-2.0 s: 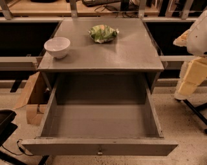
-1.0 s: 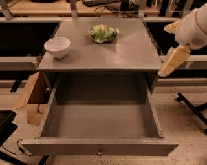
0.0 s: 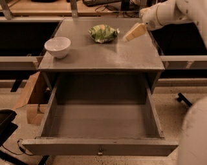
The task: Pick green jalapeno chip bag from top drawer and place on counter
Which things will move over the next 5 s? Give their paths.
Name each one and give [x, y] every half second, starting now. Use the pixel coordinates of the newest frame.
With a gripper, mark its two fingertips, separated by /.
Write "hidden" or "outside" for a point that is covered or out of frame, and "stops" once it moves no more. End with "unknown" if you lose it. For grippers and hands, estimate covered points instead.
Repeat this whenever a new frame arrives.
green jalapeno chip bag: [103, 34] [103, 34] [103, 34] [103, 34] [99, 34] [96, 34] [96, 34] [96, 33] [98, 32] [106, 19] [116, 9]
gripper: [125, 39]/[141, 12] [121, 34]/[138, 8] [113, 37]/[130, 13] [103, 43]/[118, 22] [101, 44]/[113, 27] [100, 43]/[108, 30] [100, 41]/[104, 34] [100, 41]/[104, 34] [102, 40]/[105, 33] [112, 26]/[115, 19] [123, 15]/[126, 7]

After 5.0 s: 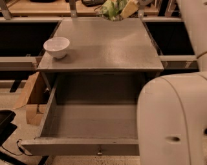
green jalapeno chip bag: [116, 9] [128, 15] [136, 34] [136, 43] [135, 52] [126, 64] [117, 76] [106, 105] [100, 120] [100, 120] [102, 120]
gripper: [123, 15]/[126, 7] [136, 22]/[139, 12] [146, 41]/[148, 30] [145, 50]/[147, 39] [145, 59]/[147, 48] [135, 72]/[137, 61] [126, 84]/[128, 74] [114, 112]/[116, 102] [108, 126]/[109, 118] [108, 126]/[109, 118] [107, 128]/[111, 116]

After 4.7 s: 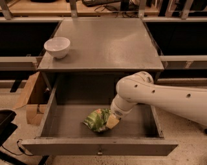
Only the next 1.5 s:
green jalapeno chip bag: [100, 120] [103, 120] stops
gripper: [108, 126]/[109, 118] [107, 129]/[112, 115] [106, 134]/[117, 106] [121, 130]/[133, 97]

